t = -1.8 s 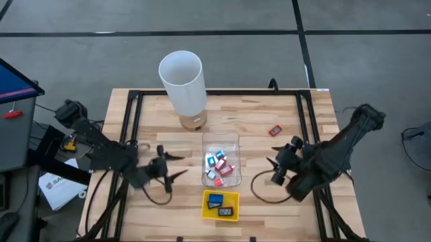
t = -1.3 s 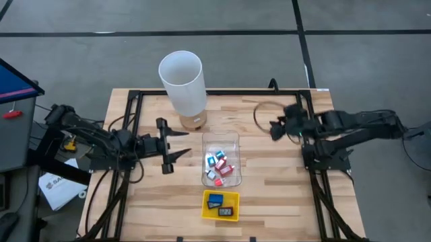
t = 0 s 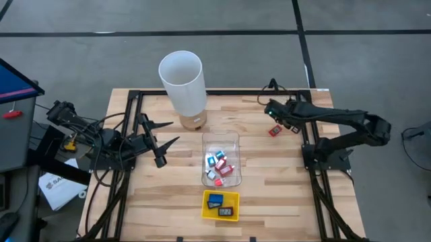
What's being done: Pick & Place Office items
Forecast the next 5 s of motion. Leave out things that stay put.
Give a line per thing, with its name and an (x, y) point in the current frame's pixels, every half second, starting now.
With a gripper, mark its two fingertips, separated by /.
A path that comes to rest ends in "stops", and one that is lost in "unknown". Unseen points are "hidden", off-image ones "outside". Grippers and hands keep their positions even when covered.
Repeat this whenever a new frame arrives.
red digital timer: (275, 130) (275, 130) (275, 130) hidden hidden hidden hidden hidden hidden hidden (244, 215)
robot's left gripper: (174, 123)/(180, 136) (174, 123)/(180, 137) (173, 129)/(178, 143) (173, 129)/(178, 144) (173, 129)/(178, 144) (173, 129)/(178, 144) (173, 129)/(178, 144) (173, 130)/(178, 144) (174, 130)/(178, 144) (170, 130)/(176, 144) (166, 142)/(170, 157)
robot's right gripper: (275, 114)/(282, 119) (273, 126)/(280, 130) (271, 129)/(279, 133) (272, 129)/(280, 130) (271, 131)/(278, 131) (270, 133)/(275, 134) (271, 132)/(274, 133) (275, 143)/(277, 143) (277, 177)/(280, 176) (266, 208)/(267, 205) (246, 226)/(246, 223)

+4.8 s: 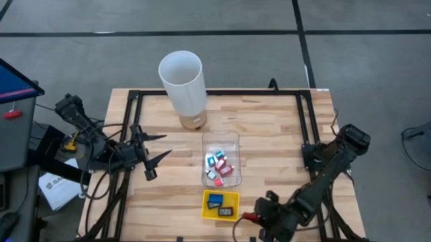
red digital timer: (250, 216) (236, 212) (221, 208) (218, 206) (221, 206) (219, 206) stops
robot's left gripper: (167, 135)/(172, 149) (164, 153)/(167, 168) stops
robot's right gripper: (254, 221)/(254, 218) (239, 224)/(238, 221) (225, 212)/(225, 209) (223, 210)/(223, 208) (227, 207)/(227, 204) (225, 207)/(226, 201) (233, 206)/(234, 199) (247, 189)/(247, 189) (244, 181)/(244, 181) (241, 184)/(241, 184) (248, 180)/(248, 180)

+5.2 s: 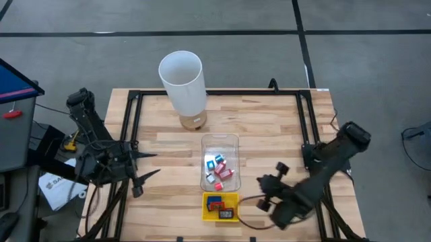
robot's left gripper: (158, 154)/(162, 168) (155, 143)/(155, 155) (156, 149)/(154, 157) (160, 151)/(159, 159) (164, 157)/(161, 164) (168, 149)/(167, 155) (168, 143)/(167, 147) (169, 144)/(169, 146) (171, 144)/(170, 147) stops
robot's right gripper: (255, 177)/(255, 177) (264, 179)/(264, 179) (263, 175)/(263, 175) (265, 178)/(265, 178) (265, 178)/(265, 178) (265, 178)/(265, 178) (264, 178)/(264, 178) (266, 183)/(266, 183) (266, 180)/(266, 180) (258, 171)/(258, 171) (233, 182)/(233, 182)

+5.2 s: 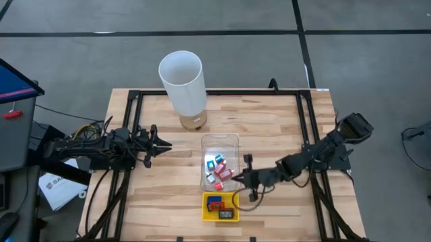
robot's right gripper: (231, 180)/(231, 180) (246, 163)/(246, 163) (259, 154)/(259, 154) (265, 147)/(265, 147) (267, 151)/(267, 151) (267, 146)/(267, 146) stops

